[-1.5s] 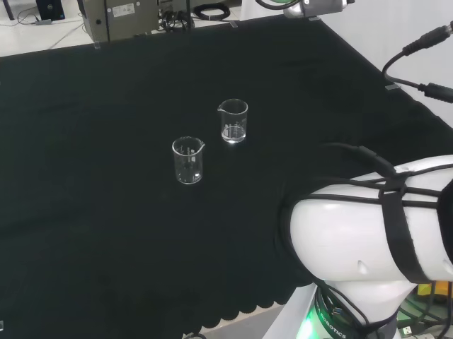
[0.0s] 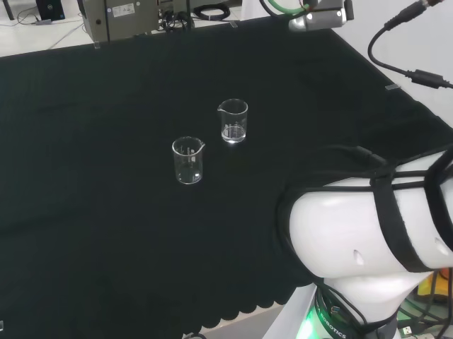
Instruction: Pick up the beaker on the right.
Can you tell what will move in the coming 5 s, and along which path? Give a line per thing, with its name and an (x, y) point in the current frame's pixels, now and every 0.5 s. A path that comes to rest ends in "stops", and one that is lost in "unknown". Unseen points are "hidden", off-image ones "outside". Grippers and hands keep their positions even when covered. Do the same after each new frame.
robot's hand: outside outside (259, 34) (256, 68) (265, 67) (250, 86) (246, 99) (247, 103) (244, 106) (241, 107) (232, 111)

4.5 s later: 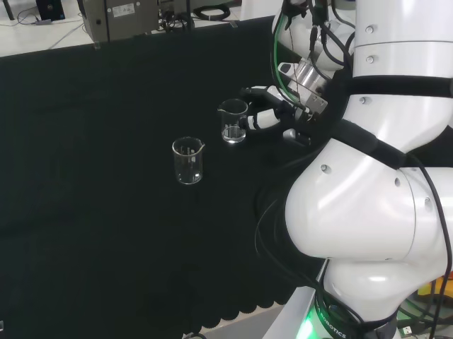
glass beaker with clear liquid: (233, 121) (233, 121) (233, 121) (233, 121) (233, 121) (231, 121) (235, 114) (240, 106) (246, 97) (248, 96) (245, 100)
robot's hand: (241, 107) (232, 111) (229, 111) (224, 111) (224, 114) (222, 115) (223, 116) (228, 101) (233, 95) (235, 95) (232, 100)

